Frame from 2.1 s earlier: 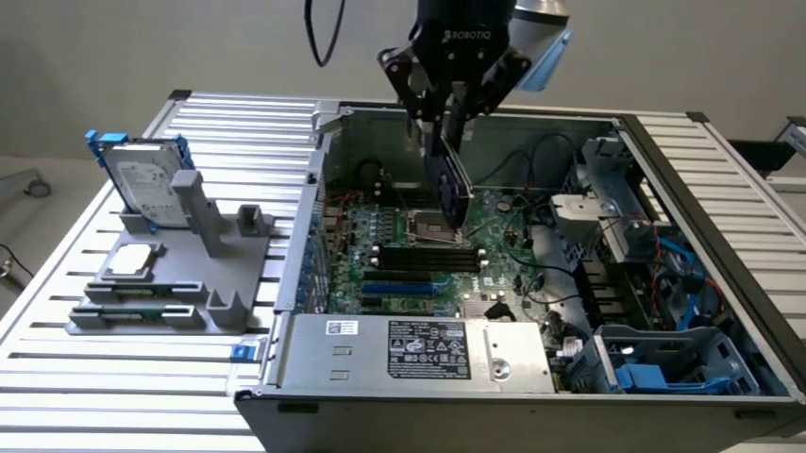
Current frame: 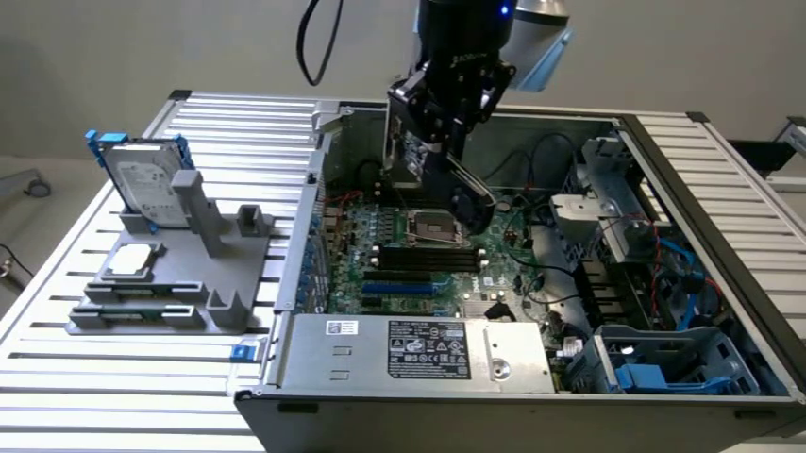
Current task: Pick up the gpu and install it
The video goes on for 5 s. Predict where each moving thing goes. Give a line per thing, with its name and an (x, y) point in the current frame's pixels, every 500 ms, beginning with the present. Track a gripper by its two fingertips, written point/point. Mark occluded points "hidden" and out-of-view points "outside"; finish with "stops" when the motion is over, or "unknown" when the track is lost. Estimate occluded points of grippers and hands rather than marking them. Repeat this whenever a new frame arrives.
gripper: (449, 161)/(437, 166) (449, 161)/(438, 167) (449, 162)/(440, 169) (449, 162)/(441, 170) (450, 163)/(443, 171) (450, 163)/(444, 172) (449, 164)/(445, 173) (449, 165)/(446, 174) (449, 167)/(447, 176) stops

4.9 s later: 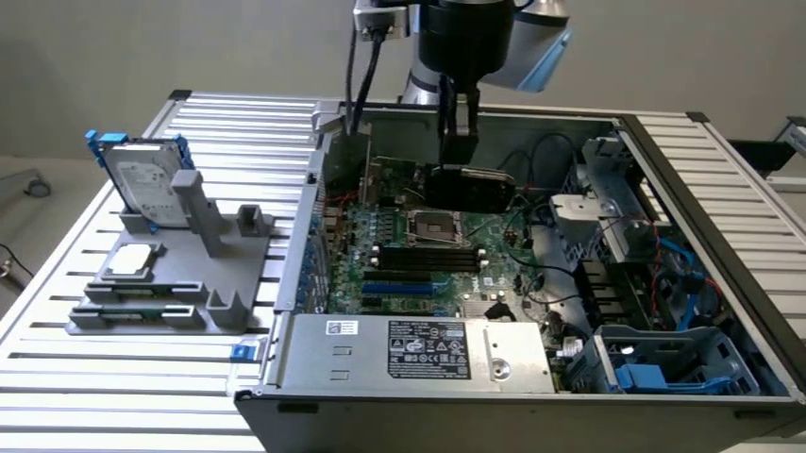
graphics card: (443, 186) (437, 192) (431, 198) (425, 205) (420, 215) (417, 222) (416, 224) (415, 228) (414, 231) (412, 236) (409, 240)
gripper: (448, 171)/(449, 181) (443, 176)/(445, 186) (433, 181)/(435, 191) (431, 191)/(433, 202) (425, 202)/(426, 212) (423, 207)/(424, 218) (422, 210)/(423, 221) (421, 214)/(422, 225) (421, 216)/(422, 226) (417, 221)/(418, 231) (415, 223)/(416, 234)

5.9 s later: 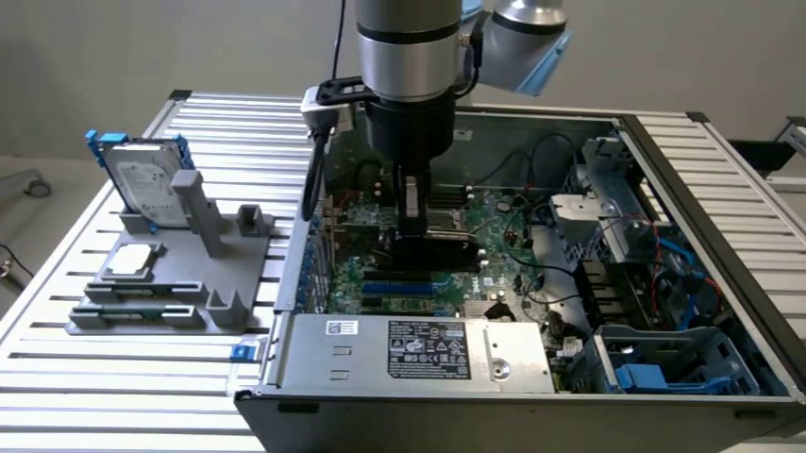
graphics card: (405, 248) (404, 251) (402, 254) (400, 256) (399, 258) (398, 260) (397, 262) (396, 264) stops
gripper: (413, 232)/(414, 243) (411, 238)/(412, 248) (410, 241)/(410, 252) (408, 244)/(409, 254) (407, 247)/(408, 257) (406, 249)/(407, 260) (406, 251)/(406, 262) stops

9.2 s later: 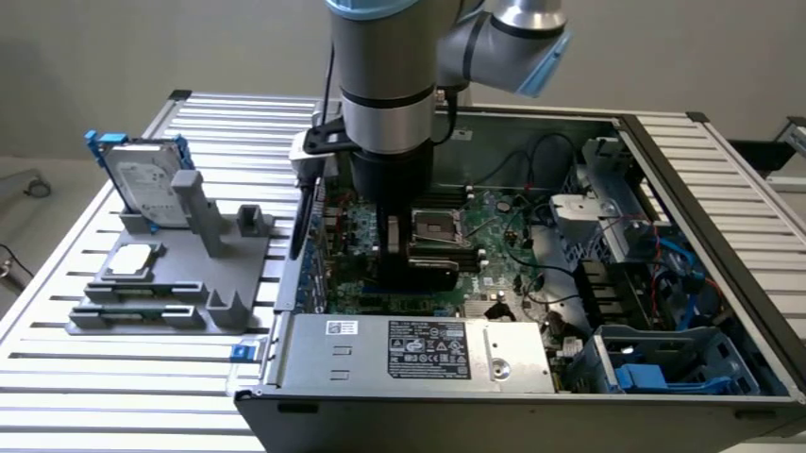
gripper: (399, 253)/(400, 273) (399, 241)/(400, 273) (401, 231)/(401, 263) (402, 226)/(403, 255) (403, 232)/(404, 247) (403, 239)/(403, 240) (403, 239)/(403, 240) (403, 239)/(403, 240) (403, 241)/(403, 241) (403, 245)/(403, 245) (402, 248)/(402, 249)

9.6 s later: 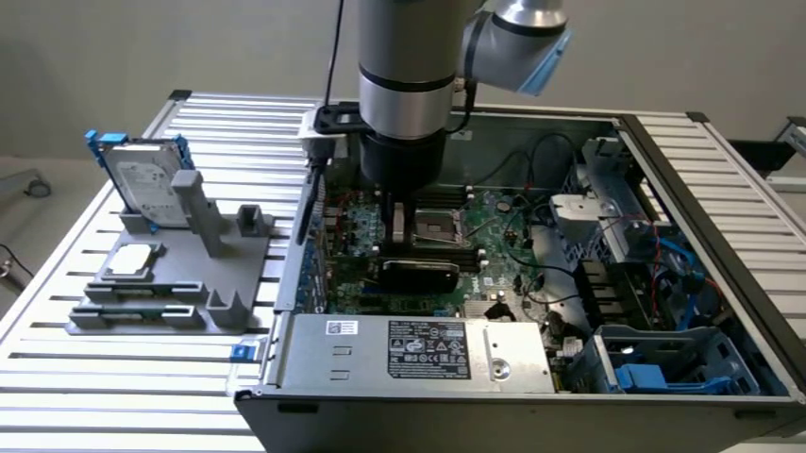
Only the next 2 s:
gripper: (396, 250)/(396, 251) (393, 248)/(393, 248) (382, 246)/(382, 246) (369, 244)/(369, 245) (357, 243)/(357, 244)

